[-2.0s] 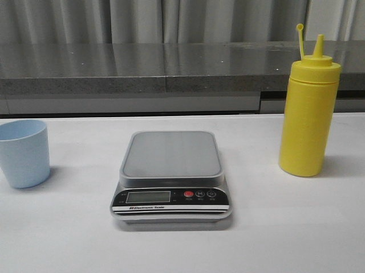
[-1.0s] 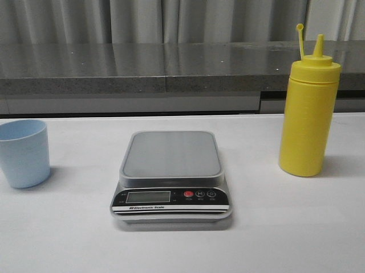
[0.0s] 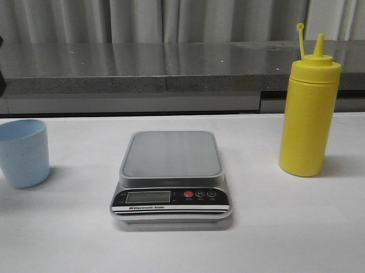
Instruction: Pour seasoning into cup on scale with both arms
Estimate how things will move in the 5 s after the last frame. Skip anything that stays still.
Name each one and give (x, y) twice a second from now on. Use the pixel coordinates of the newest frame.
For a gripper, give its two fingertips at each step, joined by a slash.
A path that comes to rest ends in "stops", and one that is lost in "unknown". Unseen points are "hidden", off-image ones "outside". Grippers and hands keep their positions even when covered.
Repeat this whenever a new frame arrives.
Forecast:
light blue cup: (23, 154) (23, 154) (61, 126) (99, 97) (137, 69) (160, 113) (166, 121) stops
robot's left gripper: outside outside/(9, 151) outside (27, 120)/(30, 120) (126, 75)/(128, 75) (154, 120)/(156, 120) (149, 117)/(167, 119) (150, 89)/(172, 90) (100, 39)/(120, 35) (1, 23)/(1, 23) outside

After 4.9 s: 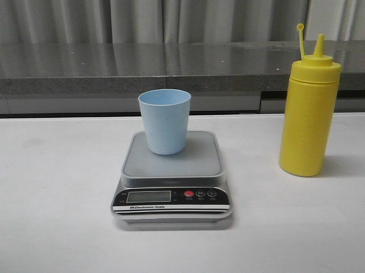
yellow squeeze bottle: (309, 114) (309, 114) (309, 114) (309, 114) (309, 114) (309, 114) (309, 114) (309, 114) (309, 114) (303, 97) (288, 72)
robot's right gripper: outside outside outside outside outside outside (339, 134)/outside (308, 144)/(346, 146) (303, 143)/(335, 144) (300, 139)/(331, 139) (284, 109)/(312, 95)

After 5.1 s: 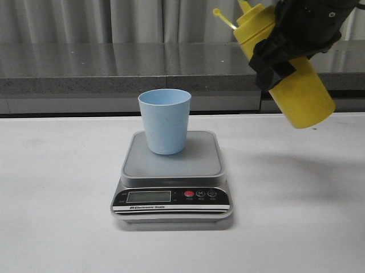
yellow squeeze bottle: (284, 67) (278, 53) (291, 25) (258, 27) (254, 42) (269, 14) (312, 11) (346, 34) (363, 51) (358, 78) (347, 98)
robot's right gripper: (284, 107)/(310, 91) (285, 101)/(297, 69) (305, 70)/(307, 34) (276, 70)/(263, 34) (271, 79)/(252, 48) (255, 57)/(271, 20) (316, 26)/(350, 10) (350, 57)/outside outside outside (344, 134)/outside

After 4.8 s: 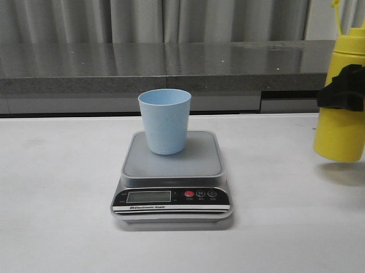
yellow squeeze bottle: (347, 94) (347, 104) (347, 119) stops
robot's right gripper: (347, 126)/outside (345, 136)/outside (343, 139)/outside outside outside outside stops

